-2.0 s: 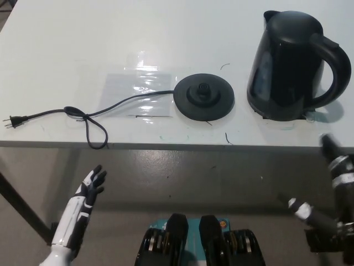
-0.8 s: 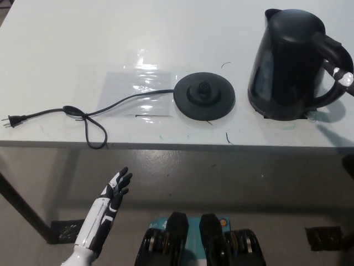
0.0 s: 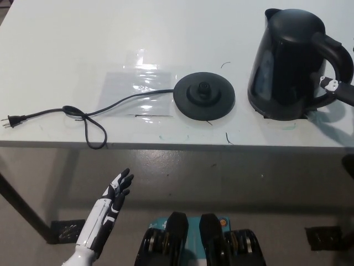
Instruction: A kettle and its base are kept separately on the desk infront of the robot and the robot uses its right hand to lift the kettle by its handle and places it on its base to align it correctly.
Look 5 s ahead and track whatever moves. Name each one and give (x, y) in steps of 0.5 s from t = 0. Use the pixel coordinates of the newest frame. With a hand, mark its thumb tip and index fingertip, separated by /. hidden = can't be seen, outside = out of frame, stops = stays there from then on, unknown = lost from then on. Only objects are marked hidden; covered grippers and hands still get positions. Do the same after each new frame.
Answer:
black electric kettle: (292, 66) (292, 66) (292, 66) (301, 60) (308, 57) (311, 47) (300, 20) (268, 8) (222, 10) (215, 32) (213, 39)
left robot hand: (119, 186)/(128, 169) (119, 185)/(129, 167) (118, 183)/(128, 166) (118, 180)/(128, 162) (117, 176)/(127, 159) (118, 174)/(127, 156) stops
right robot hand: (311, 75)/(353, 26) (306, 74)/(353, 24) (312, 61)/(352, 20) (327, 45)/(341, 34) (333, 41)/(342, 29) (335, 27)/(342, 19) (328, 0)/(334, 0) (293, 0)/(302, 0) (243, 0)/(257, 0) (220, 0)/(235, 0) (219, 2)/(233, 0)

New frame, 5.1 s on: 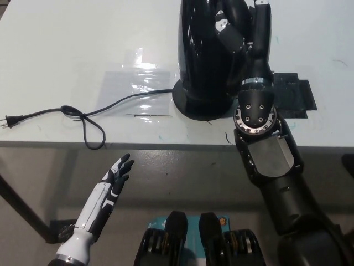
black electric kettle: (213, 40) (211, 44) (209, 49) (206, 53) (202, 57) (205, 57) (204, 58) (204, 58) (194, 80) (197, 89) (195, 89)
left robot hand: (119, 171)/(129, 154) (119, 170)/(129, 153) (119, 167)/(129, 150) (119, 167)/(129, 150) (119, 163)/(130, 146) (119, 163)/(129, 145) (119, 162)/(129, 145) stops
right robot hand: (220, 3)/(233, 0) (220, 13)/(232, 0) (219, 20)/(230, 3) (213, 28)/(224, 8) (203, 41)/(216, 18) (211, 45)/(237, 15) (203, 66)/(240, 20) (196, 84)/(240, 22) (224, 44)/(285, 0) (240, 40)/(301, 0) (263, 23)/(335, 0)

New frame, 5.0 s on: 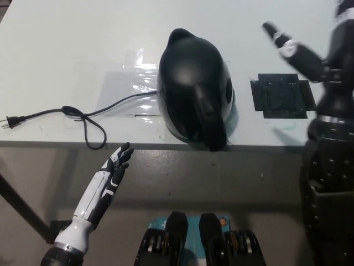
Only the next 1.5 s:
left robot hand: (118, 160)/(129, 142) (118, 162)/(129, 144) (111, 159)/(122, 142) (107, 168)/(117, 151)
right robot hand: (263, 23)/(335, 0) outside outside (305, 209)/(353, 161)

